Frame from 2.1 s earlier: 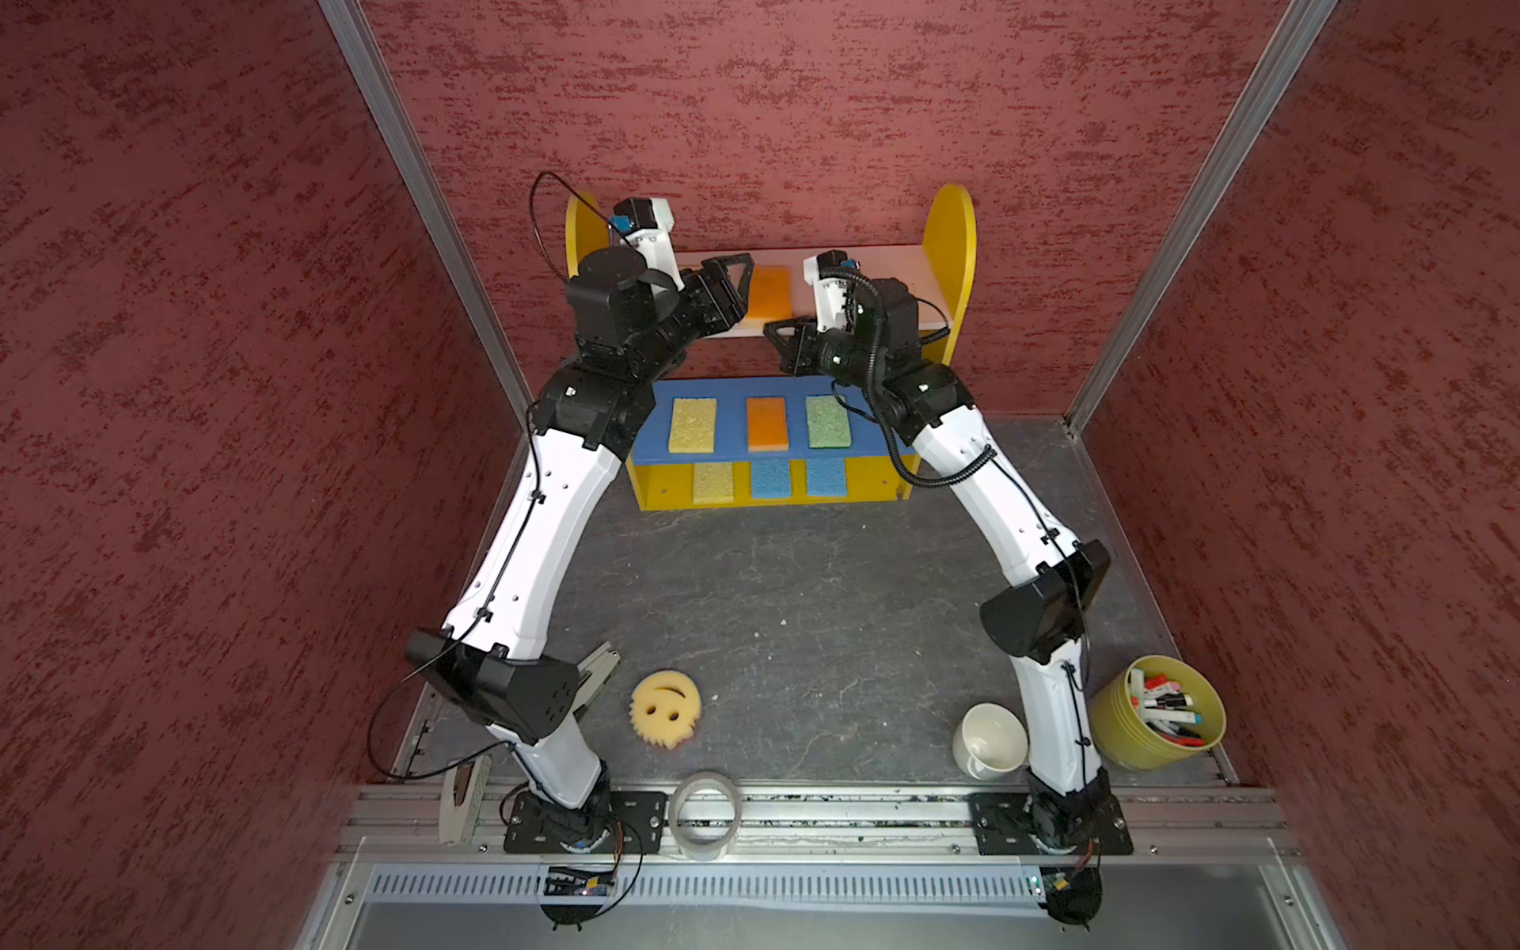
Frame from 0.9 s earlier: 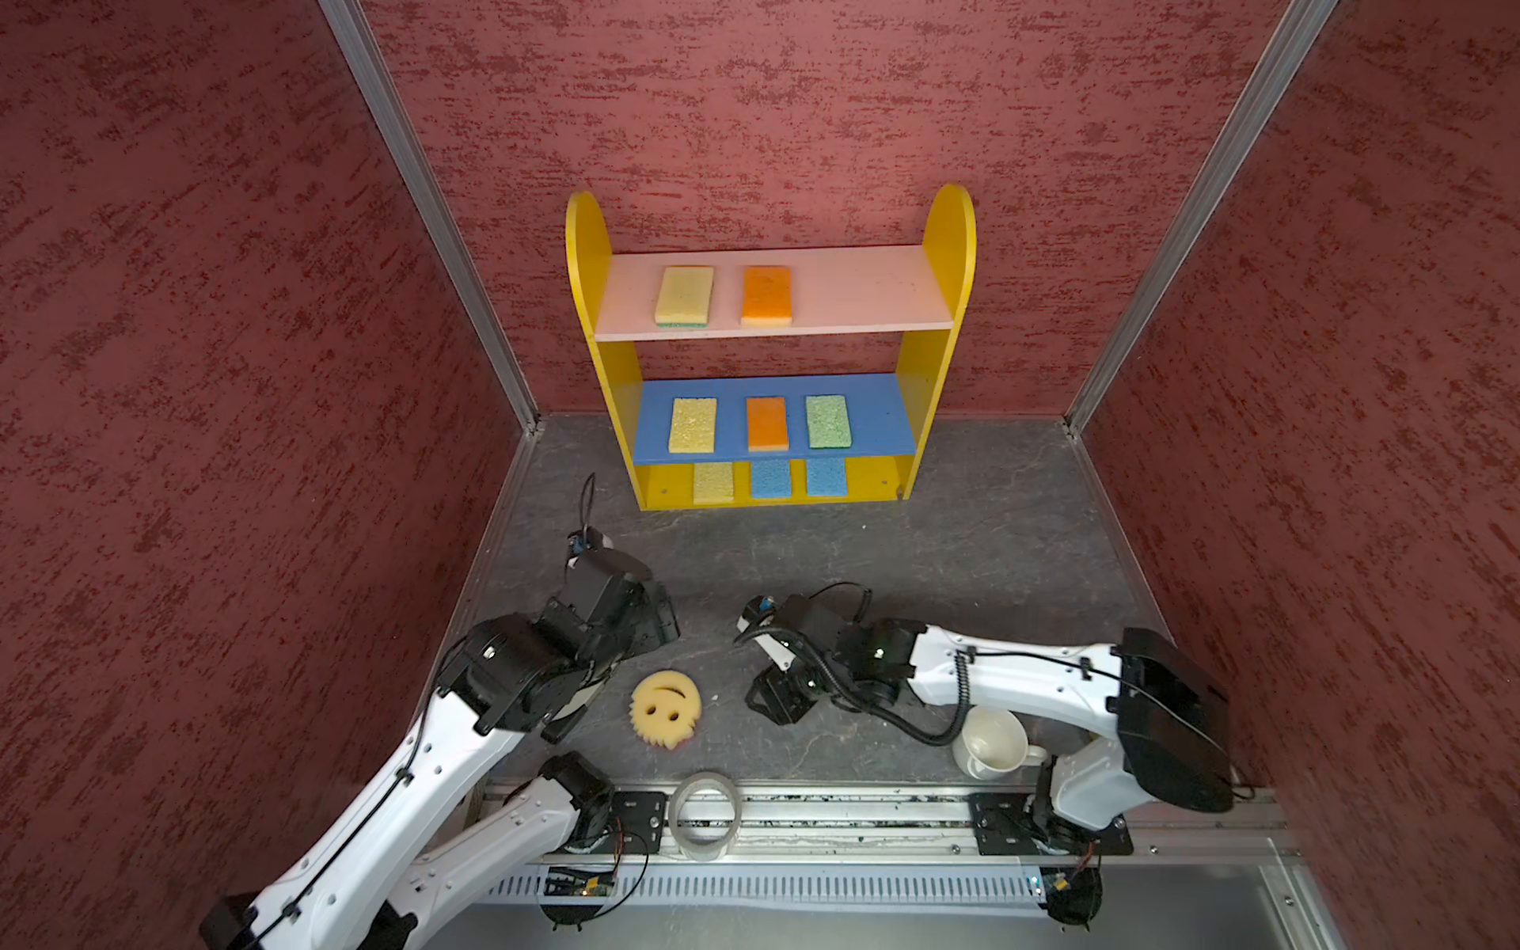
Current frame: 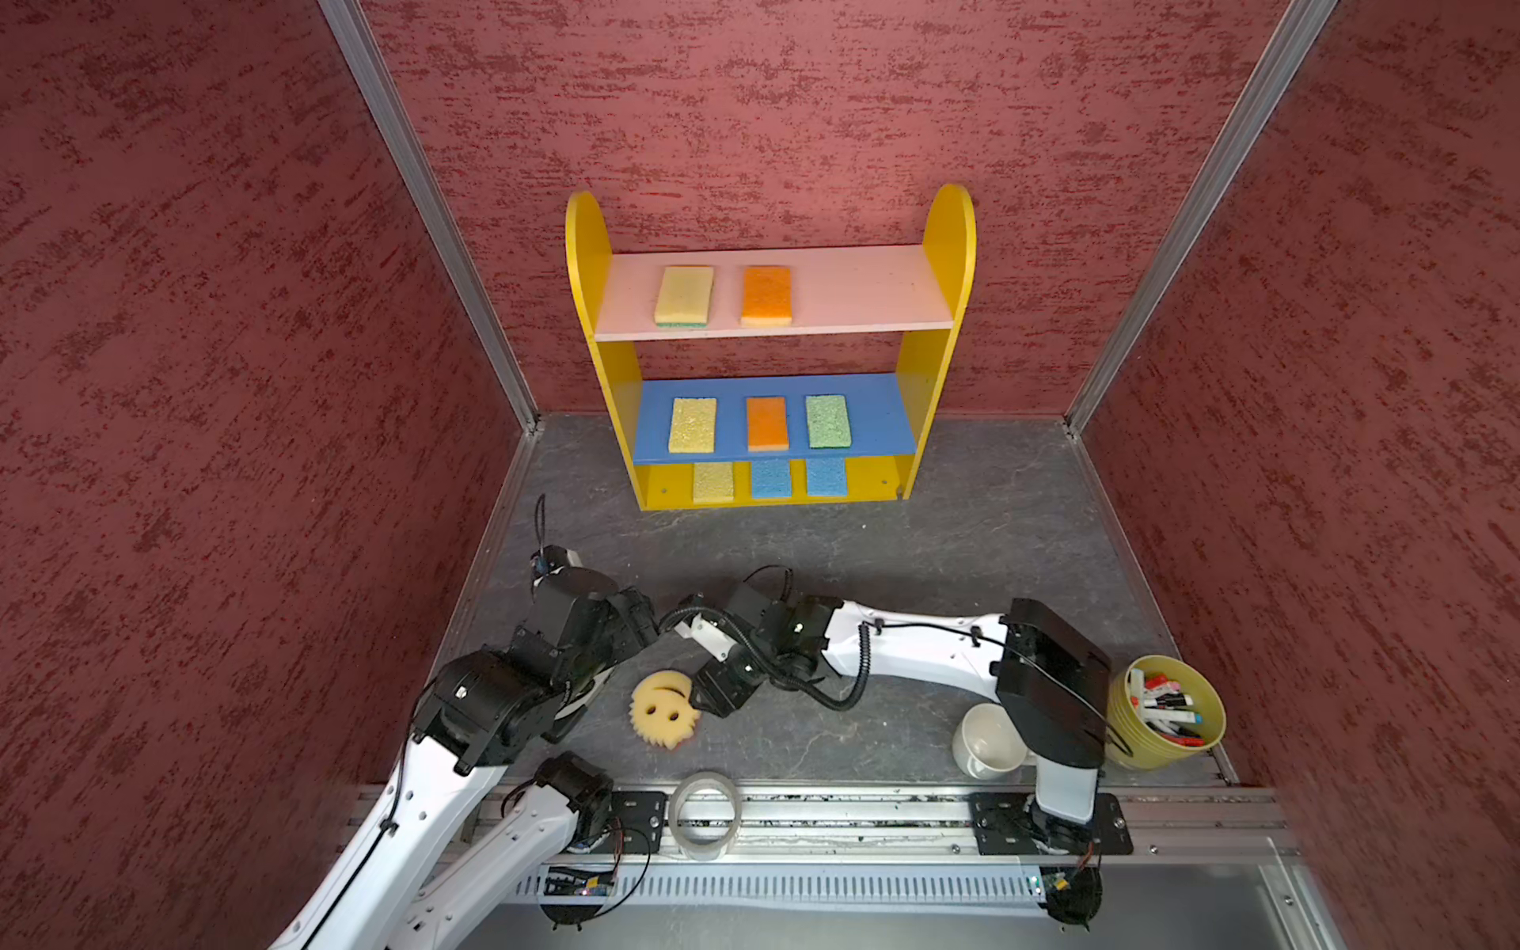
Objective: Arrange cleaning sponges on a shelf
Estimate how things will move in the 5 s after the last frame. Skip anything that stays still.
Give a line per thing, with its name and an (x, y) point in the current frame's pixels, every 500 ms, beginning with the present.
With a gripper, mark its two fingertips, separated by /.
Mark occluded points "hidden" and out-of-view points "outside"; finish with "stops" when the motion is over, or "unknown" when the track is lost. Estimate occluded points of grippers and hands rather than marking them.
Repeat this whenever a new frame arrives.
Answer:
round yellow smiley sponge: (665, 708) (667, 705) (684, 672) (733, 574) (765, 511) (774, 499) (784, 487) (832, 389) (864, 326) (873, 286) (861, 277)
robot's left gripper: (594, 633)/(650, 605) (583, 639)/(640, 608) (606, 625)/(660, 599) (702, 553)/(748, 542) (715, 512)/(756, 501) (732, 506)/(769, 495) (752, 492)/(767, 486) (796, 402)/(809, 398) (860, 302)/(873, 300) (830, 292)/(841, 289) (831, 284)/(841, 282)
robot's right gripper: (693, 704)/(716, 679) (674, 682)/(691, 667) (704, 646)/(705, 646) (776, 496)/(777, 496) (792, 493)/(793, 493) (800, 482)/(801, 482) (798, 473)/(815, 470) (909, 426)/(943, 423) (905, 479)/(939, 475) (870, 459)/(900, 453) (872, 458)/(900, 455)

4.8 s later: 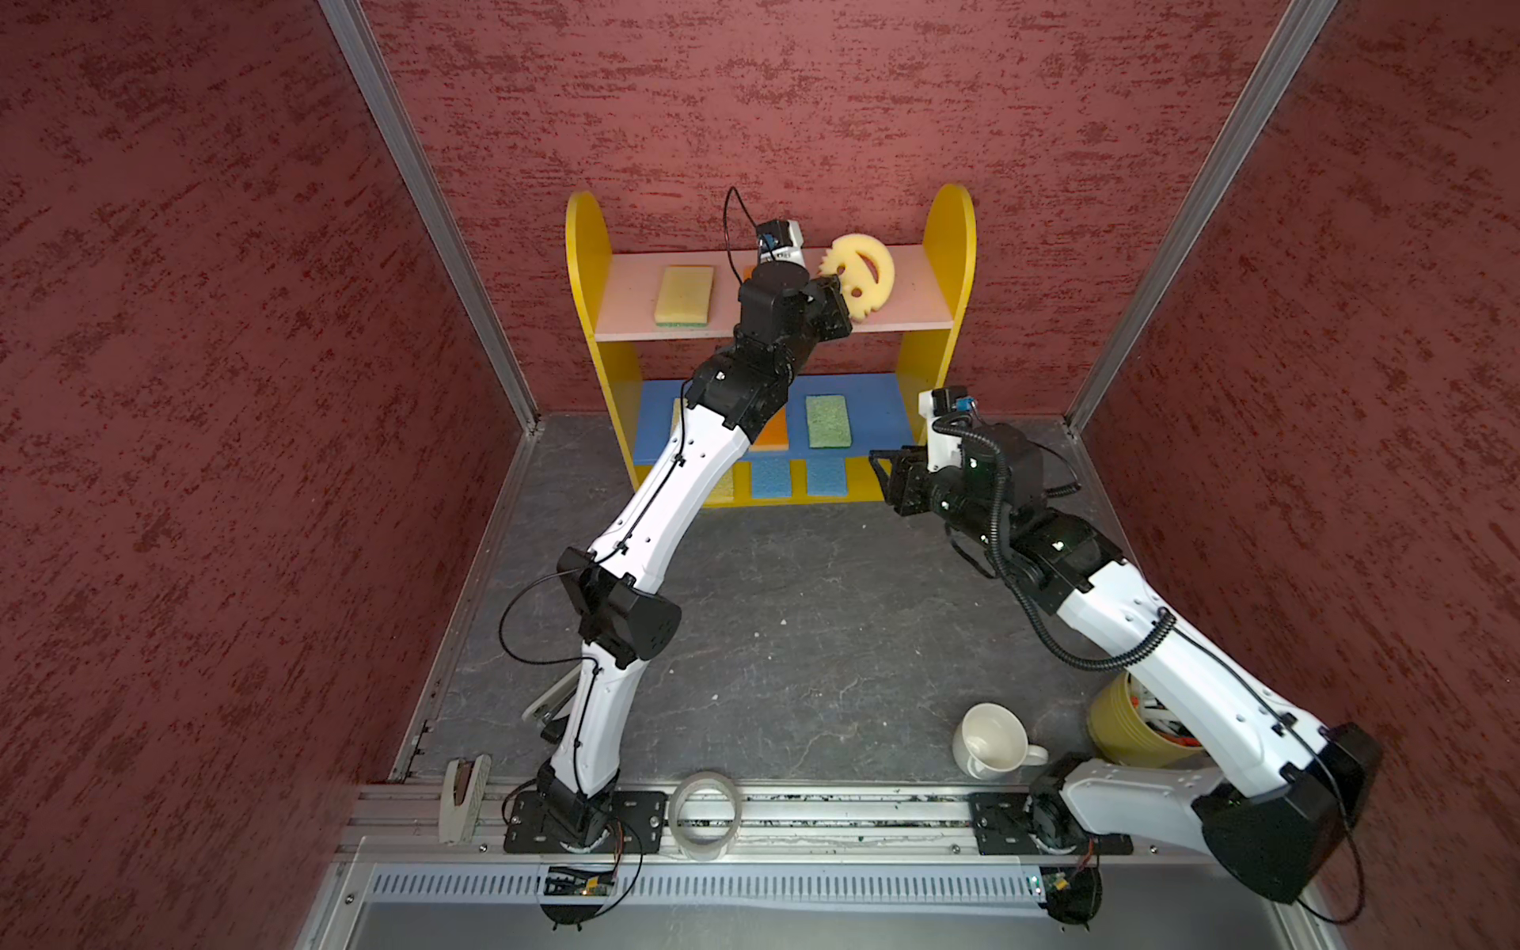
robot's left gripper: (828, 282)/(838, 280) (830, 283)/(844, 279) (818, 286)/(857, 276) (812, 276)/(857, 263) (812, 276)/(854, 264) (819, 282)/(864, 268) (814, 272)/(863, 257) (806, 254)/(863, 242) (749, 295)/(809, 285) (662, 347)/(723, 333) (633, 376)/(690, 357)
robot's right gripper: (871, 456)/(900, 452) (876, 462)/(903, 460) (880, 463)/(907, 462) (886, 451)/(903, 451) (845, 348)/(857, 348) (835, 337)/(846, 337) (841, 337)/(851, 338) (850, 327)/(859, 328) (852, 328)/(861, 330) (867, 326)/(867, 326) (853, 323)/(853, 323)

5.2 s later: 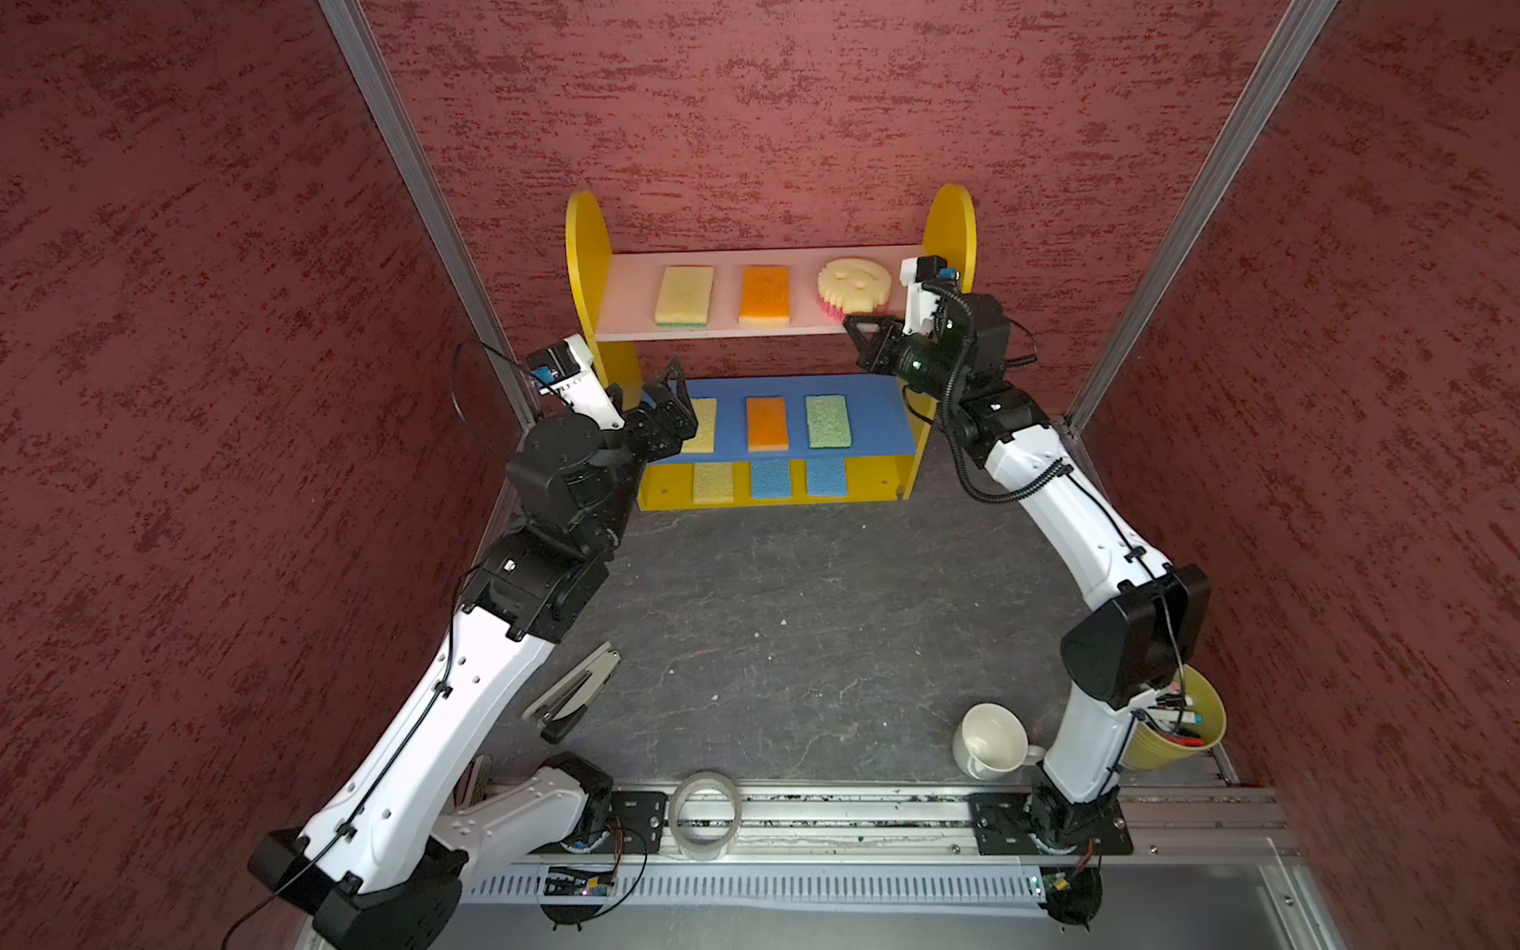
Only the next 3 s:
robot's left gripper: (623, 386)/(679, 365) (611, 417)/(674, 391) (589, 511)/(656, 496) (564, 566)/(623, 553) (579, 526)/(631, 520) (600, 547)/(650, 544) (602, 527)/(655, 526)
robot's right gripper: (850, 319)/(850, 319) (853, 338)/(853, 338) (911, 430)/(964, 431) (947, 525)/(1007, 526) (988, 530)/(1047, 541) (1000, 540)/(1056, 552) (997, 528)/(1053, 538)

